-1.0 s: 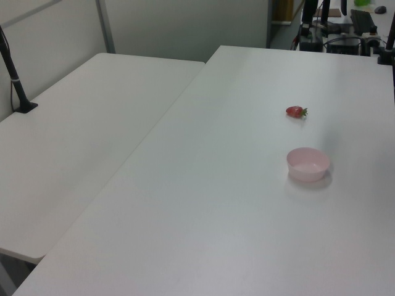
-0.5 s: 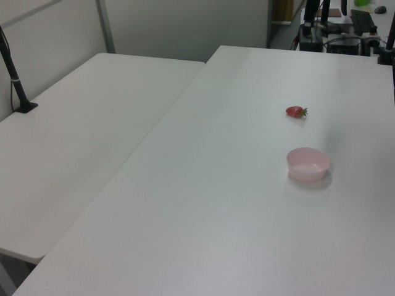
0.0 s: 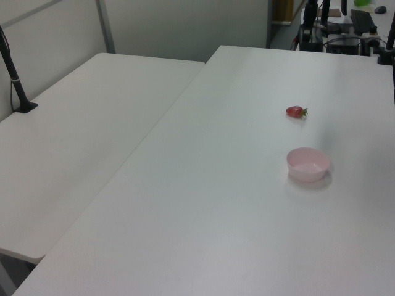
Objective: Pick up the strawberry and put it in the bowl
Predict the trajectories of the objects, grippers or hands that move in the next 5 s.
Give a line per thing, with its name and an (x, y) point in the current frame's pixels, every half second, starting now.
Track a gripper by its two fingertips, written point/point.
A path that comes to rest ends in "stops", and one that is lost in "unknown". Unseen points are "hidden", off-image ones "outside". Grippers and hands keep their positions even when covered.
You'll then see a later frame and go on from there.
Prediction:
red strawberry: (296, 112) (296, 112) (296, 113) (296, 114) (296, 113) (296, 101) (297, 101) (311, 135) (307, 159) (302, 166) (302, 166)
gripper: (307, 35)/(305, 43) (292, 75)/(290, 85) (295, 104)/(291, 115) (297, 110)/(294, 118) (296, 113)/(294, 118) (297, 94)/(295, 99) (293, 99)/(294, 103) (309, 135)/(313, 142) (311, 139)/(316, 153) (310, 60)/(308, 72) unknown

